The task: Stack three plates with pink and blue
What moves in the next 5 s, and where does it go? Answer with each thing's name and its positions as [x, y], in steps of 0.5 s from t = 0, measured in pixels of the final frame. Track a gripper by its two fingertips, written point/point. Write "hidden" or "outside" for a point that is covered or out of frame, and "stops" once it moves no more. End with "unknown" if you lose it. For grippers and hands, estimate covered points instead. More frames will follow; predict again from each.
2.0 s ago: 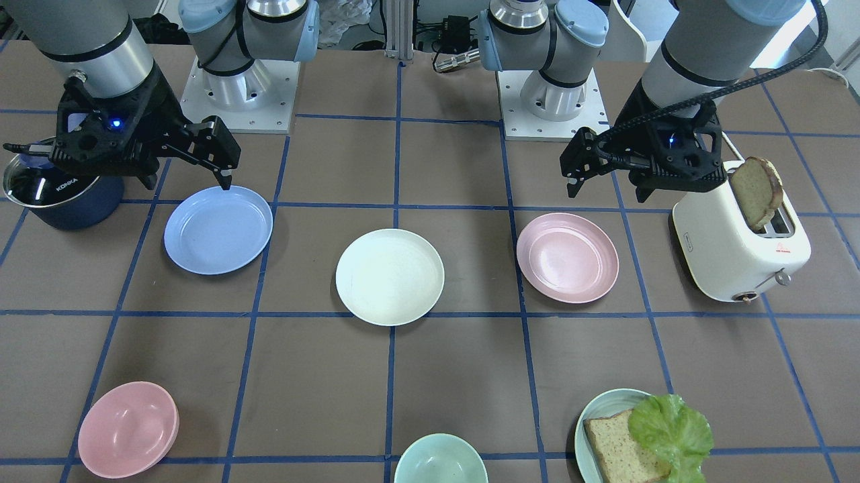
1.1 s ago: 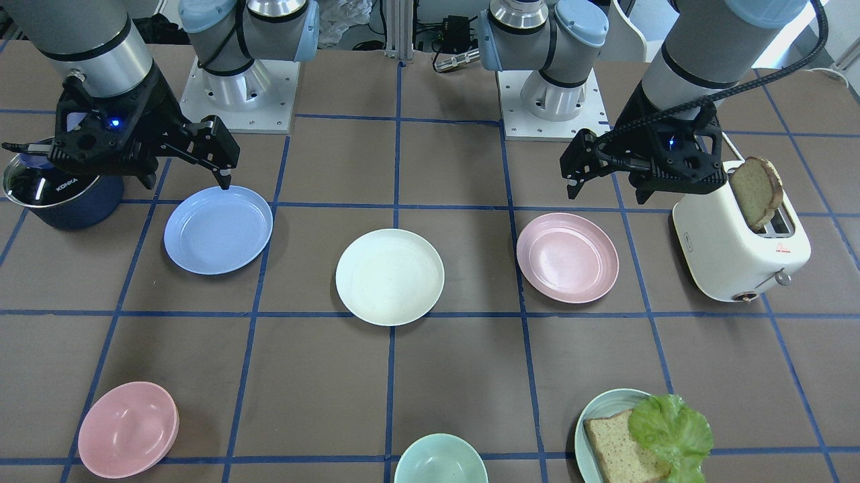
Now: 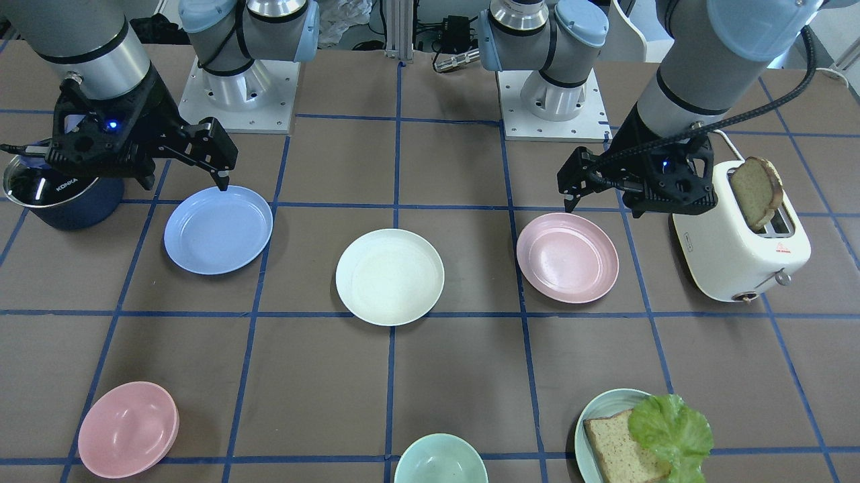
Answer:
robot's left gripper: [631, 212]/[569, 207] [607, 241]/[551, 237] [585, 246]/[534, 243] [568, 243]/[520, 241] [548, 245]/[505, 243] [541, 246]/[508, 246] [542, 255]/[512, 256] [535, 261]/[508, 261] [529, 265]/[510, 265] [534, 272]/[516, 272] [531, 272]/[525, 273]
robot's right gripper: [222, 187]/[154, 186] [223, 188]/[156, 187] [222, 189]/[156, 188] [196, 208]/[138, 208] [188, 224]/[139, 225] [186, 222]/[142, 223] [192, 223]/[149, 225] [192, 225]/[151, 227] [189, 228]/[149, 229] [188, 231]/[154, 231] [186, 232]/[163, 232]

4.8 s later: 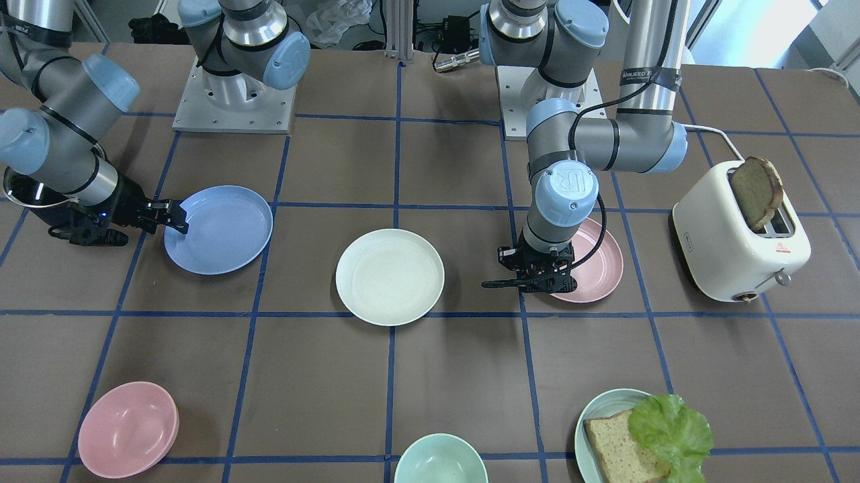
blue plate: [218, 229] [218, 230] [214, 230] [202, 229] [189, 227] stops
pink plate: [572, 258] [573, 265] [569, 270] [552, 272] [536, 273] [492, 274] [442, 274] [413, 272] [403, 270] [392, 267] [391, 270]
robot's left gripper: [535, 272]/[521, 273] [529, 271]/[525, 272] [531, 266]/[528, 266] [522, 262]/[520, 262] [492, 261]/[490, 260] [444, 258]/[442, 258] [393, 260]/[390, 260] [356, 265]/[353, 265] [348, 265]/[346, 265] stops
robot's right gripper: [188, 231]/[156, 231] [180, 233]/[170, 233] [174, 226]/[171, 226] [145, 223]/[142, 223] stops

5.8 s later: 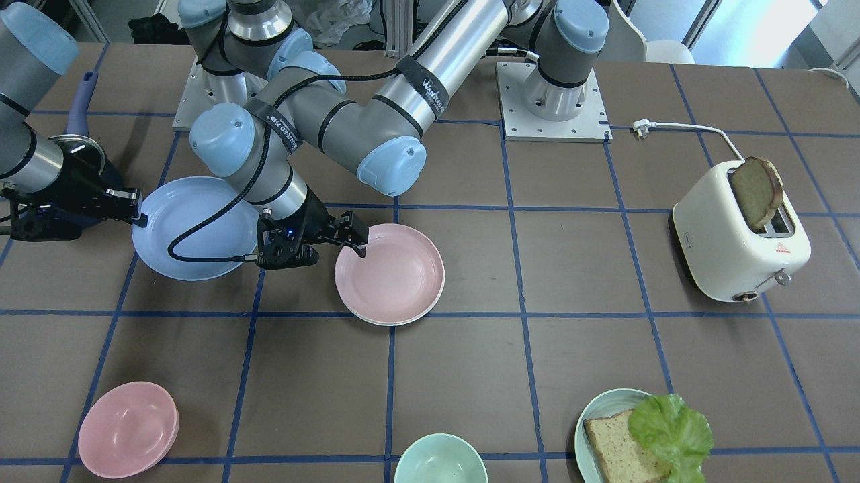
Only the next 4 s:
blue plate: [196, 228] [230, 235] [275, 245] [308, 253] [354, 264] [390, 274] stops
robot's left gripper: [363, 255]/[318, 262] [396, 258]/[343, 263] [470, 259]/[408, 260] [536, 265]/[469, 261] [586, 271]/[515, 263] [615, 268]/[542, 259] [620, 259]/[544, 249] [620, 251]/[545, 240] [611, 224]/[542, 213]
robot's right gripper: [146, 224]/[143, 224] [172, 226]/[170, 226] [237, 234]/[234, 234] [298, 238]/[296, 238] [326, 247]/[322, 246] [336, 258]/[307, 253] [282, 257]/[224, 255] [208, 201]/[135, 203] [223, 189]/[149, 191]

